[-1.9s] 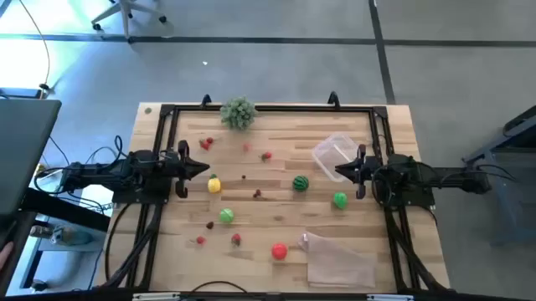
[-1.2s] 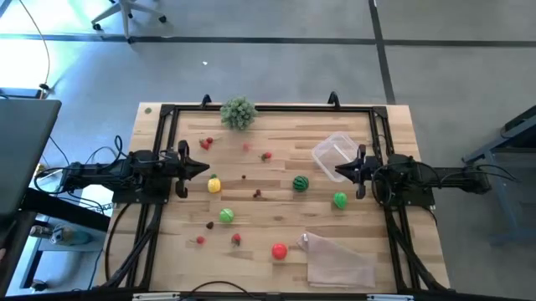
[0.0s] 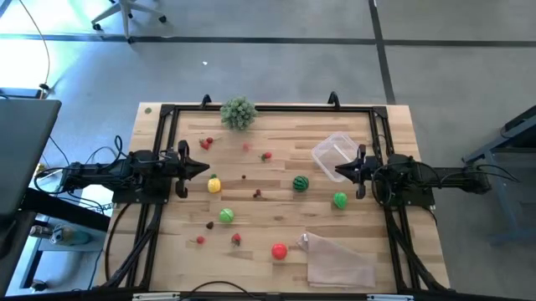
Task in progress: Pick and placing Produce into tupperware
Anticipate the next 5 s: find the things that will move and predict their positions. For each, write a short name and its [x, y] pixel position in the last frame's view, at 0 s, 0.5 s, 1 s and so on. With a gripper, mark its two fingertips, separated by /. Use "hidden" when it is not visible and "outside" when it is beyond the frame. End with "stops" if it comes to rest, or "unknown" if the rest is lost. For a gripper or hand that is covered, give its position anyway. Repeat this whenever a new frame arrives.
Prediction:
clear plastic container: [338, 156] [338, 156] [338, 156] [338, 156] [338, 156] [338, 156] [338, 156] [337, 156] [332, 154] [327, 153] [307, 149]
robot's left gripper: [211, 167]/[211, 167] [211, 167]/[211, 167] [211, 167]/[211, 167] [211, 167]/[211, 167] [210, 166]/[210, 166] [210, 166]/[210, 166] [206, 157]/[206, 157] [230, 152]/[230, 152] [235, 156]/[235, 156] [223, 158]/[223, 158] [222, 156]/[222, 156]
robot's right gripper: [334, 170]/[334, 168] [334, 170]/[334, 168] [334, 169]/[334, 167] [335, 167]/[335, 166] [347, 141]/[347, 140] [356, 128]/[357, 127] [349, 134]/[351, 134] [338, 143]/[340, 143] [326, 153]/[328, 152] [311, 151]/[312, 150] [284, 153]/[285, 151]

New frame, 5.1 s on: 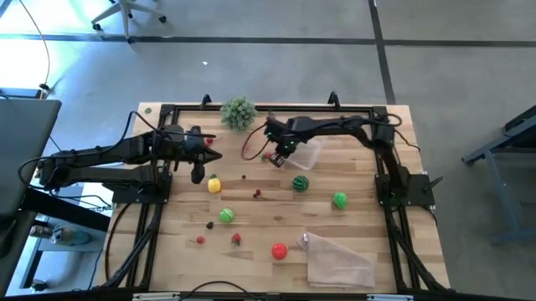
clear plastic container: [302, 148] [292, 156] [290, 165] [287, 171] [282, 174] [280, 177] stops
striped toy watermelon: [301, 183] [301, 184] [308, 193] [313, 201] [317, 206] [318, 209] [317, 205] [315, 201] [314, 201] [317, 204] [317, 207]
robot's right gripper: [281, 155]/[281, 154] [275, 168]/[276, 166] [275, 178]/[275, 176] [273, 189]/[273, 187] [268, 189]/[268, 187] [266, 193]/[266, 191] [270, 185]/[270, 183] [286, 160]/[287, 158] [321, 156]/[322, 154] [349, 182]/[351, 181] [346, 190]/[351, 188]

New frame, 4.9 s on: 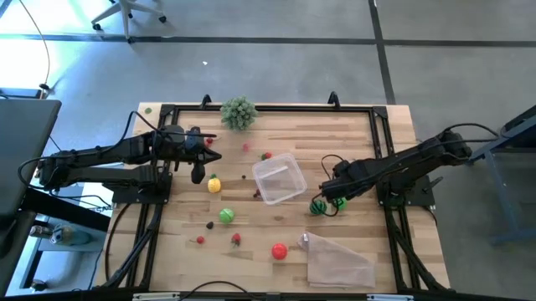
robot's right gripper: [349, 190]/[353, 188] [341, 191]/[350, 187] [340, 192]/[351, 188] [341, 196]/[351, 193] [337, 198]/[348, 196] [337, 200]/[348, 199] [335, 200]/[347, 199] [334, 199]/[350, 198] [332, 199]/[348, 198] stops

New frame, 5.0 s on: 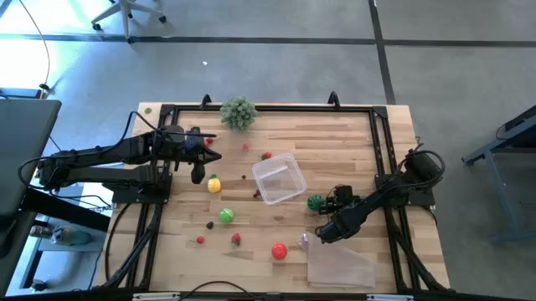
robot's right gripper: [333, 197]/[346, 196] [333, 196]/[345, 195] [329, 190]/[340, 188] [296, 169]/[308, 162] [278, 171]/[286, 162] [275, 179]/[281, 170] [274, 179]/[281, 169] [273, 179]/[280, 169] [273, 178]/[281, 168] [272, 178]/[281, 166] [281, 171]/[292, 157]

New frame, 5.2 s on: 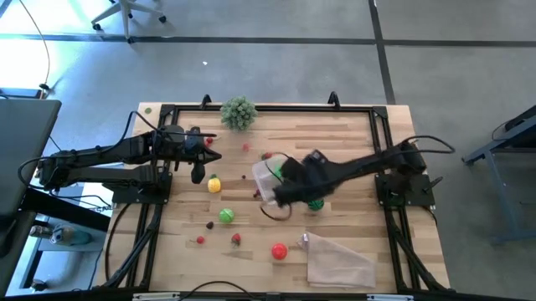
robot's right gripper: [290, 177]/[303, 163] [316, 197]/[331, 187] [311, 204]/[325, 196] [307, 205]/[321, 197] [305, 206]/[318, 199] [304, 207]/[319, 197] [304, 209]/[320, 199] [307, 212]/[324, 202] [308, 212]/[324, 202] [306, 209]/[320, 200] [306, 208]/[318, 200]

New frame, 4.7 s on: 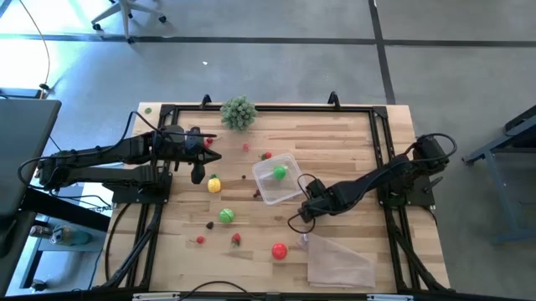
robot's right gripper: [306, 208]/[318, 200] [306, 208]/[318, 200] [306, 209]/[317, 201] [300, 207]/[311, 197] [282, 181]/[292, 169] [276, 189]/[284, 177] [276, 190]/[283, 178] [276, 192]/[284, 177] [273, 188]/[283, 171] [273, 206]/[278, 184] [284, 249]/[281, 223]

